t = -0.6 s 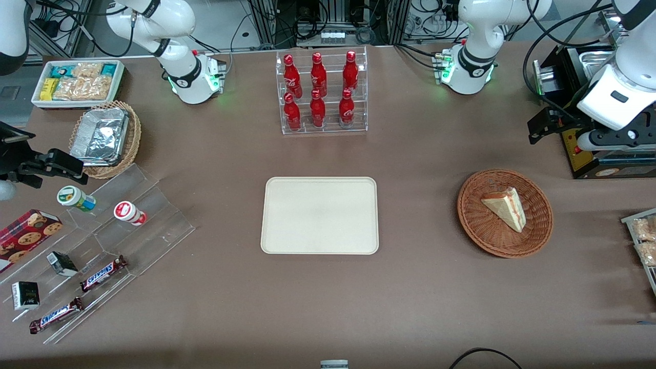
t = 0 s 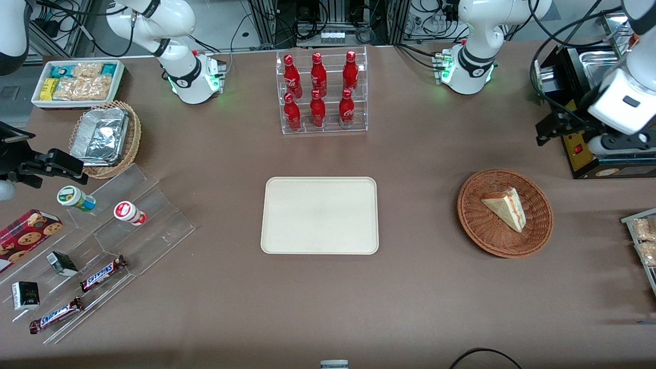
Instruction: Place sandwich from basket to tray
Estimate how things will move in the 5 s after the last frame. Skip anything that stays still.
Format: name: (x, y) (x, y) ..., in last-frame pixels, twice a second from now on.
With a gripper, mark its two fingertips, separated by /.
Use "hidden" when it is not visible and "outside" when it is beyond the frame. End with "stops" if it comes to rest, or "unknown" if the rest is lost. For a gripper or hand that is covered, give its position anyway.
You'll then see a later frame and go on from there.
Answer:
triangular sandwich: (506, 208) (506, 208) (506, 208) (506, 208) (506, 208) (506, 208) (494, 212) (483, 215) (467, 219) (399, 225) (360, 219)
gripper: (540, 142)/(583, 139) (572, 162)/(609, 152) (553, 182)/(583, 168) (527, 199)/(547, 180) (518, 208)/(535, 188) (511, 212)/(527, 192) (503, 209)/(515, 195) (503, 209)/(512, 200) (466, 214)/(475, 209) (393, 214)/(404, 212) (358, 211)/(367, 211)

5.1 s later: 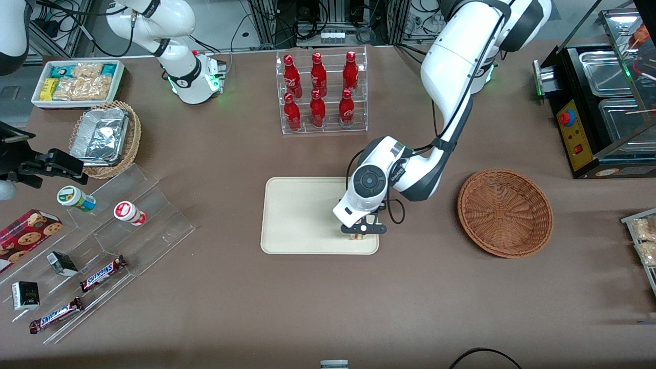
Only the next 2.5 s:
gripper: (356, 211)/(366, 211) (350, 212)/(365, 212) (372, 218)/(403, 215) (452, 208)/(487, 198) (512, 173)/(551, 167) (533, 144)/(575, 141)

